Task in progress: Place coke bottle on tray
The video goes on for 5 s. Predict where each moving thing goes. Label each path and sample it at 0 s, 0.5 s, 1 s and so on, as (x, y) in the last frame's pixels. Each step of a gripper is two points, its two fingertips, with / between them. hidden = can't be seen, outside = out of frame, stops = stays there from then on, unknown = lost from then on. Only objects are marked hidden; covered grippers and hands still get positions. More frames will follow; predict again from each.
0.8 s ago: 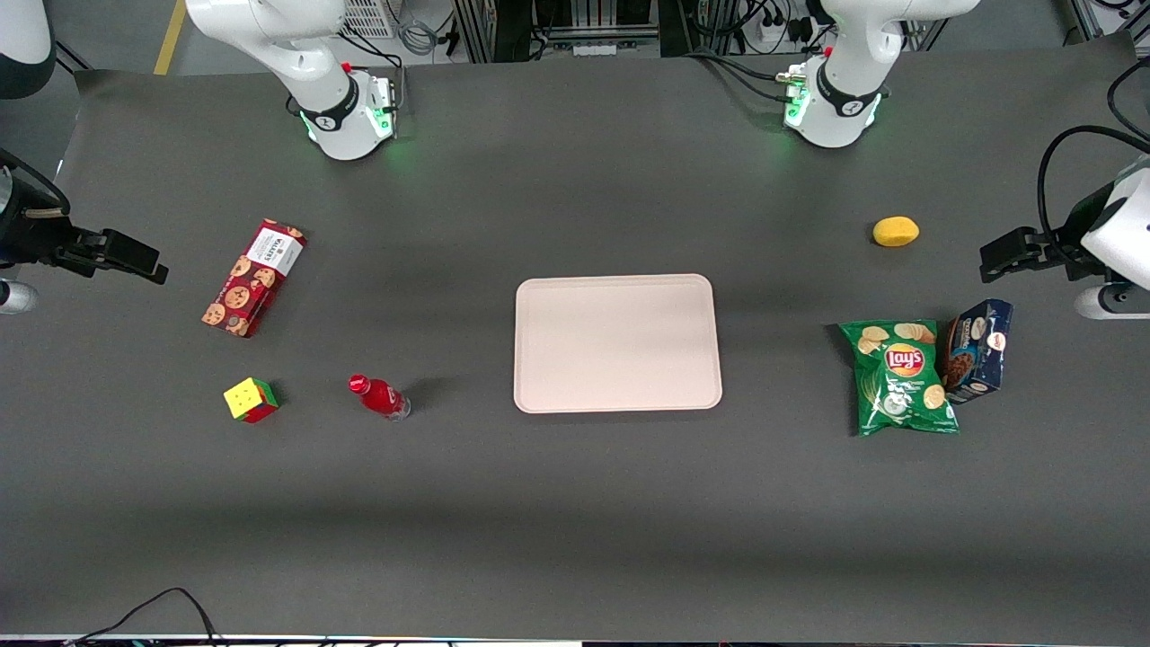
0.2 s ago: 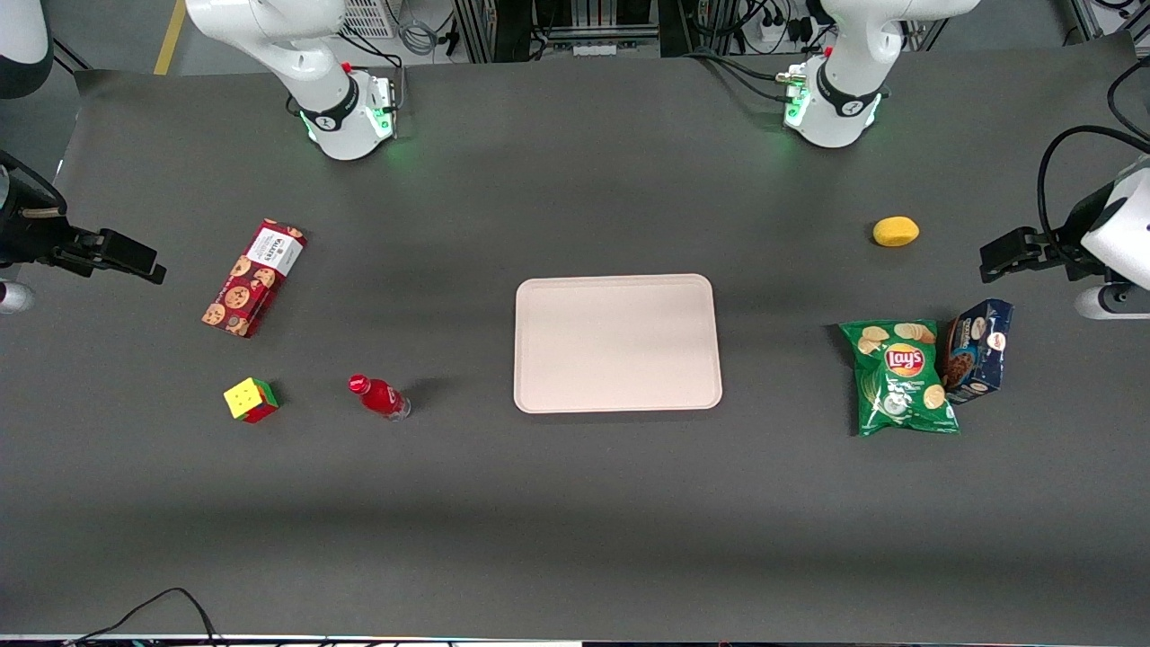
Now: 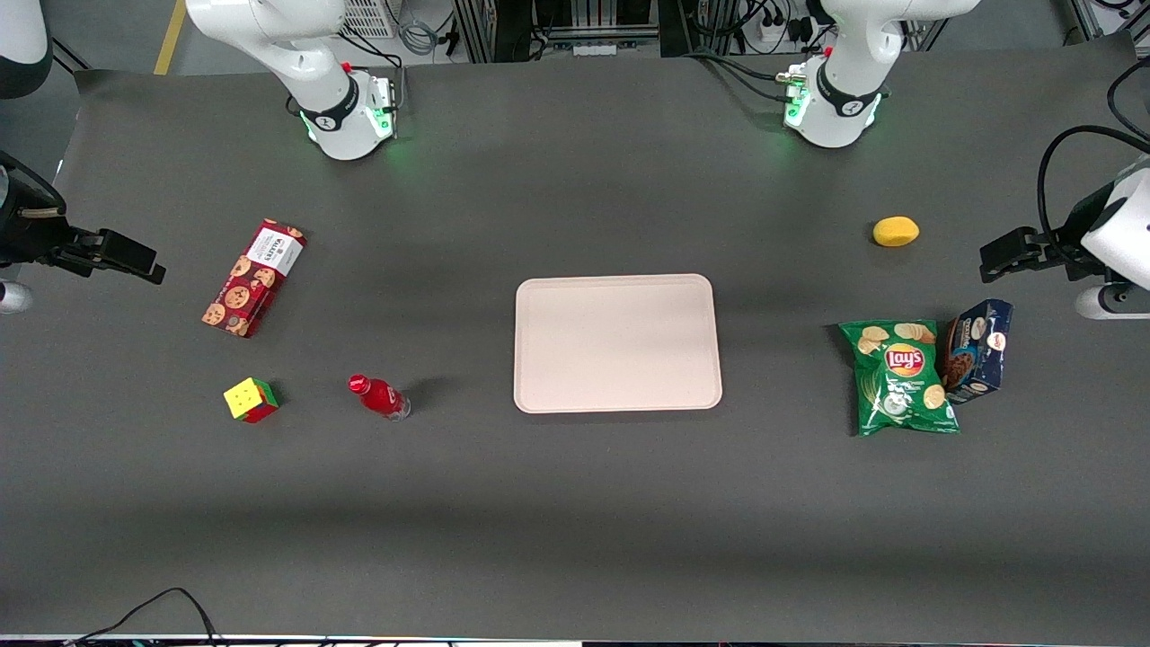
red coke bottle: (381, 397) (381, 397) (381, 397) (381, 397) (381, 397) (381, 397) (381, 397) (381, 397) (380, 397) (376, 397) (399, 380)
gripper: (96, 270)/(161, 277) (138, 275)/(205, 276) (215, 279)/(285, 270) (285, 361)/(344, 353) (321, 383)/(375, 376) (334, 392)/(386, 384) (338, 388)/(389, 381) (342, 388)/(392, 381) (359, 388)/(383, 384) (363, 388)/(388, 384) (343, 374)/(371, 367)

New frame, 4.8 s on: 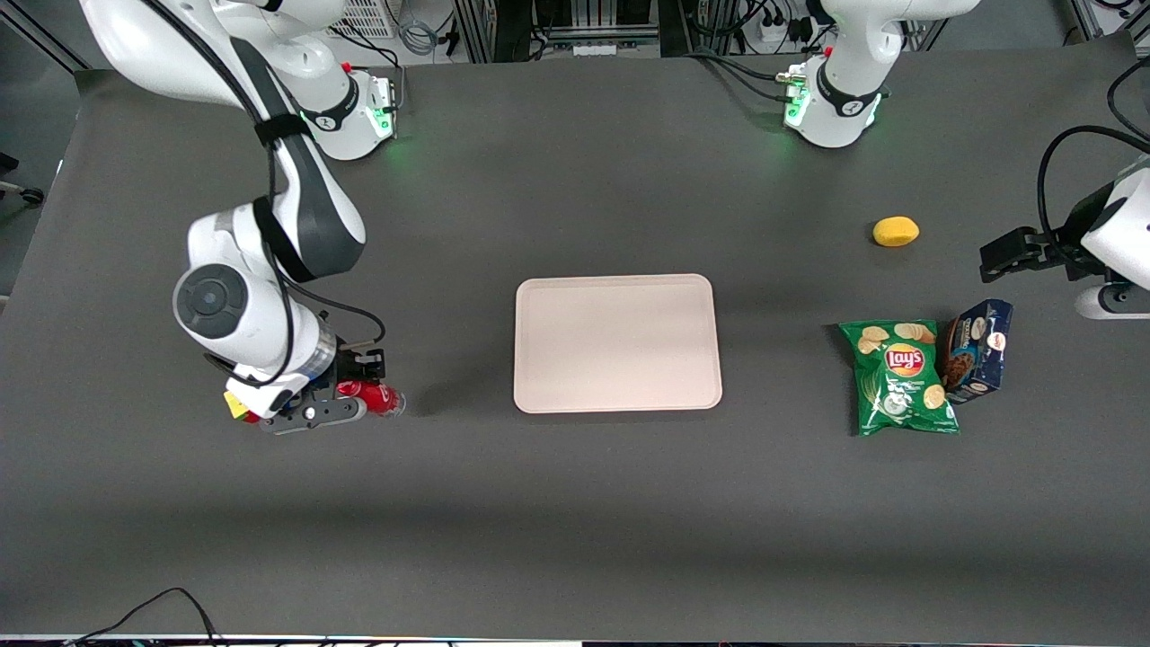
red coke bottle: (374, 397) (434, 357) (495, 317) (531, 339) (544, 358) stops
gripper: (348, 386)/(375, 381) (342, 361)/(371, 354) (474, 293)/(503, 292) (515, 329)/(542, 328) (529, 348)/(555, 347) (532, 347)/(557, 346) (534, 345)/(559, 345) (520, 343)/(572, 343) (512, 335)/(567, 335) (363, 250)/(432, 248) (240, 281)/(305, 284)

